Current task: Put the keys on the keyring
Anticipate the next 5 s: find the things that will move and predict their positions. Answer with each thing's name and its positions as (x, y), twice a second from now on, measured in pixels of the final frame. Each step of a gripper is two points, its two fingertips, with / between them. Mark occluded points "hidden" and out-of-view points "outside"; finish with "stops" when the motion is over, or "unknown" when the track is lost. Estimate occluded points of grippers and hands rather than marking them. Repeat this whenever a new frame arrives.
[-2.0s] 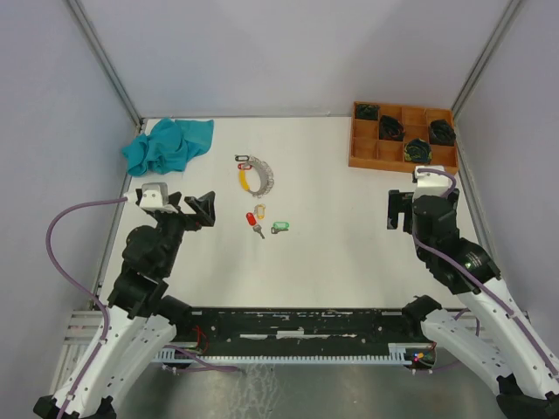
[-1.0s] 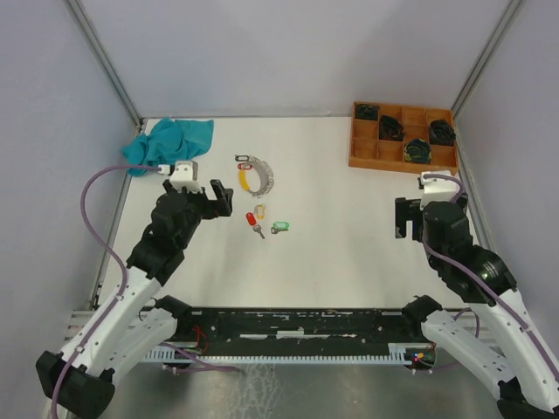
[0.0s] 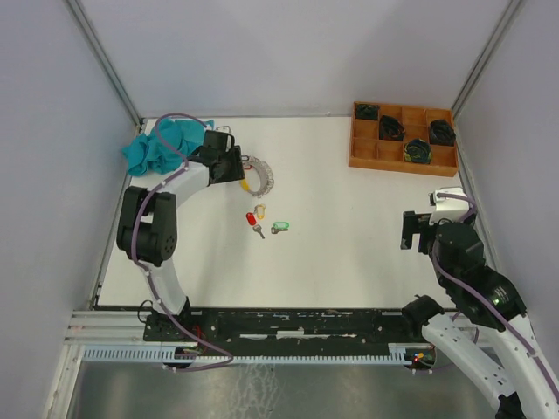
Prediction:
large metal keyring with yellow handle: (256, 175) (256, 175) (254, 175) (250, 174) (244, 168) (256, 168) (273, 181) (284, 216) (290, 243) (292, 263) (286, 265)
robot's left gripper: (228, 178)/(242, 175) (232, 179)/(244, 178) (236, 176)/(243, 176) (236, 174)/(239, 174) (228, 156)/(231, 156) (242, 148)/(245, 150) (263, 158)/(266, 161) (278, 197)/(280, 201) (292, 231)/(294, 234) (288, 246)/(289, 250) (279, 249)/(281, 252)
robot's right gripper: (407, 222)/(445, 219) (407, 222)/(444, 220) (406, 222)/(443, 220) (405, 223)/(442, 221) (402, 223)/(438, 220) (391, 225)/(425, 219) (359, 228)/(388, 215) (337, 230)/(358, 216) (337, 233)/(358, 219) (340, 239)/(361, 226) (334, 246)/(350, 236)

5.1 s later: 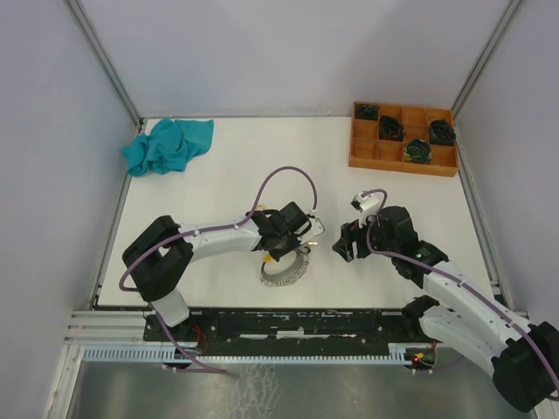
large metal keyring with yellow handle: (286, 265) (285, 264) (285, 264) (284, 264) (284, 264) (284, 264) (289, 260) (296, 249) (308, 241) stops
robot's left gripper: (279, 249)/(281, 252) (280, 246)/(281, 249) (280, 246)/(282, 249) (280, 246)/(281, 249) (278, 247)/(280, 250) (278, 248)/(279, 251) (283, 245)/(285, 248) (278, 219)/(283, 224) (272, 215)/(282, 225) (287, 209)/(294, 221) (294, 220)/(296, 230)
robot's right gripper: (333, 246)/(349, 237) (322, 247)/(335, 242) (314, 252)/(323, 247) (306, 256)/(312, 252) (302, 254)/(306, 251) (303, 254)/(304, 253) (311, 252)/(311, 252) (311, 228)/(311, 228) (315, 223)/(315, 223) (312, 225)/(312, 225) (308, 227)/(308, 227)

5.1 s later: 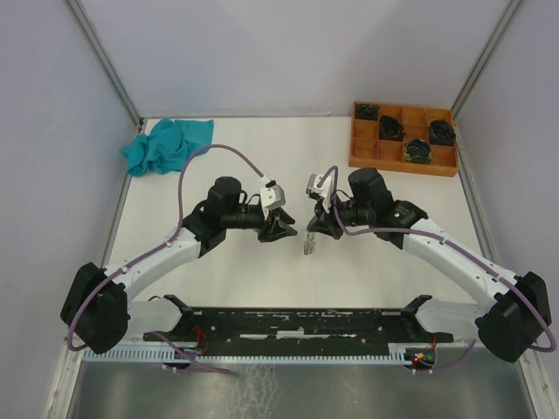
large metal keyring with yellow handle: (310, 241) (307, 247) (300, 248) (300, 250) (296, 245) (292, 242) (291, 241) (291, 243) stops
robot's left gripper: (295, 223)/(297, 232) (300, 230)/(300, 235) (301, 235)/(301, 238) (301, 238)/(301, 238) (295, 234)/(295, 234) (291, 230)/(291, 230) (291, 232)/(291, 232) (289, 237)/(289, 237) stops
robot's right gripper: (308, 227)/(308, 227) (303, 232)/(303, 232) (301, 233)/(301, 233) (300, 234)/(300, 234) (308, 230)/(310, 224) (309, 236)/(313, 224) (304, 240)/(304, 227) (301, 242)/(300, 231) (297, 242)/(296, 234) (292, 237)/(292, 232) (291, 237)/(291, 237)

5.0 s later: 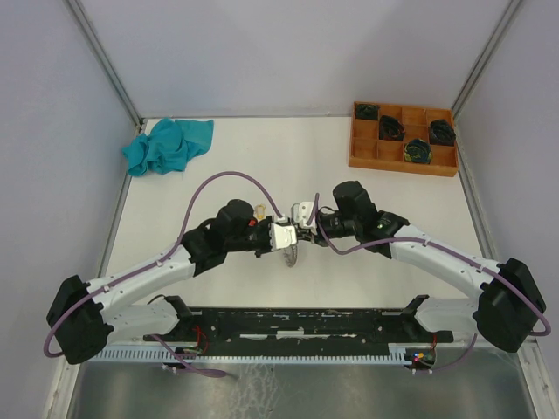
large metal keyring with yellow handle: (290, 247) (287, 246) (294, 231) (293, 234) (293, 234) (293, 235) (292, 234) (292, 237) (293, 238) (293, 238) (287, 233)
robot's left gripper: (289, 238)/(289, 238) (285, 220)/(288, 226) (287, 219)/(290, 226) (289, 220)/(290, 227) (289, 224)/(290, 228) (291, 226)/(291, 229) stops
robot's right gripper: (291, 237)/(291, 237) (293, 236)/(293, 236) (298, 221)/(298, 221) (296, 220)/(296, 220) (296, 222)/(296, 222) (296, 224)/(296, 224) (296, 224)/(296, 224) (296, 226)/(296, 226) stops

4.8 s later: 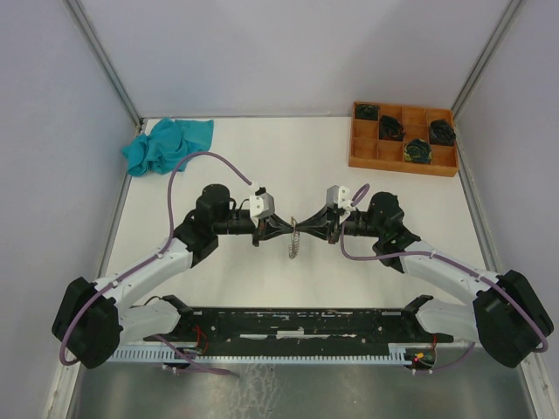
large metal keyring with yellow handle: (293, 238) (279, 227) (253, 214) (236, 208) (228, 205) (229, 204) (231, 204) (231, 204) (234, 206) stops
key with green tag: hidden (279, 227) (279, 227) (279, 227) hidden (279, 227) (283, 228) (305, 241) (314, 248) stops
robot's left gripper: (293, 229)/(293, 229) (282, 218)/(282, 218) (253, 199)/(253, 199) (224, 188)/(224, 188) (222, 188)/(222, 188) (222, 188)/(222, 188) (222, 188)/(222, 188) (224, 189)/(224, 189) (229, 190)/(229, 190) stops
robot's right gripper: (296, 227)/(296, 227) (301, 231)/(310, 202) (302, 215)/(320, 196) (285, 224)/(301, 213) (273, 226)/(282, 223) (273, 225)/(279, 224) (281, 222)/(281, 222) (311, 241)/(311, 241) (314, 243)/(322, 238) (311, 250)/(319, 244) (307, 252)/(314, 246)

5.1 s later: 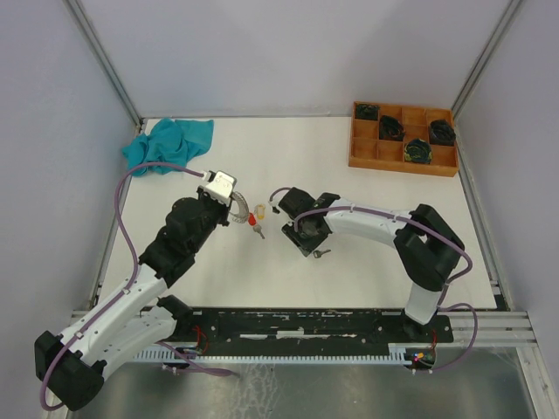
key with green tag: (314, 249) (319, 249) (332, 245) (339, 246) (338, 247) (339, 247) (337, 247) (330, 245) stops
robot's right gripper: (306, 253)/(314, 246) (308, 248)/(319, 239) (341, 238)/(352, 234) (342, 235)/(351, 231) (335, 246)/(343, 239) (337, 245)/(340, 243) (336, 244)/(336, 244) (325, 237)/(326, 237) (324, 237)/(330, 235) (327, 241)/(330, 239) (325, 241)/(328, 239)

